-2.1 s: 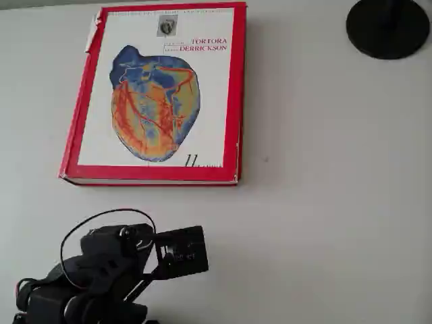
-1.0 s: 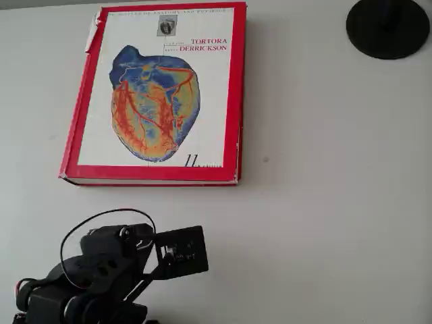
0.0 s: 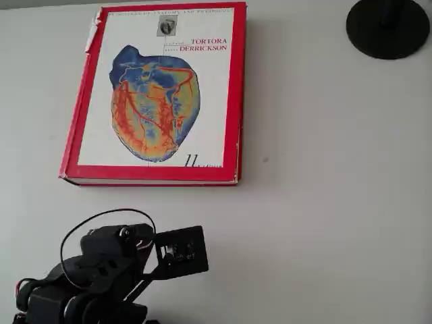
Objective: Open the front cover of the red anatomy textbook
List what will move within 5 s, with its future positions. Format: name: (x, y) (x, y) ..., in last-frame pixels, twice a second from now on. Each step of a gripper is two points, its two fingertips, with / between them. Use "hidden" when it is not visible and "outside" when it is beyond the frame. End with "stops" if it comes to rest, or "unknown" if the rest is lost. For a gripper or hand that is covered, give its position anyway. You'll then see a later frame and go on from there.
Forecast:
red anatomy textbook: (159, 94) (159, 94) (159, 94) (159, 94) (159, 94) (158, 92) (157, 90) (156, 88) (146, 87) (124, 86) (109, 87)
black robot gripper: (148, 226)/(150, 233) (141, 219)/(145, 227) (157, 201)/(160, 212) (179, 180)/(181, 195) (194, 161)/(195, 177) (181, 146)/(182, 160) (164, 132)/(165, 144) (120, 109)/(127, 120) (49, 80)/(61, 91) (5, 70)/(12, 79) (0, 69)/(0, 77)

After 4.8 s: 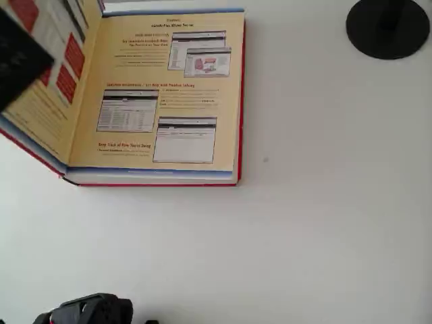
red anatomy textbook: (112, 86) (104, 87) (97, 87) (89, 88) (90, 99) (91, 110) (91, 119) stops
black robot gripper: (0, 69)/(0, 77) outside outside outside outside outside outside outside (3, 22)/(43, 84) (64, 99)/(89, 141) (125, 177)/(136, 199)

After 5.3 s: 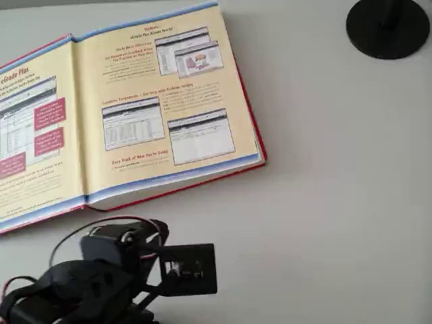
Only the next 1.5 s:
black robot gripper: (162, 223)/(165, 233) (166, 232)/(167, 239) stops

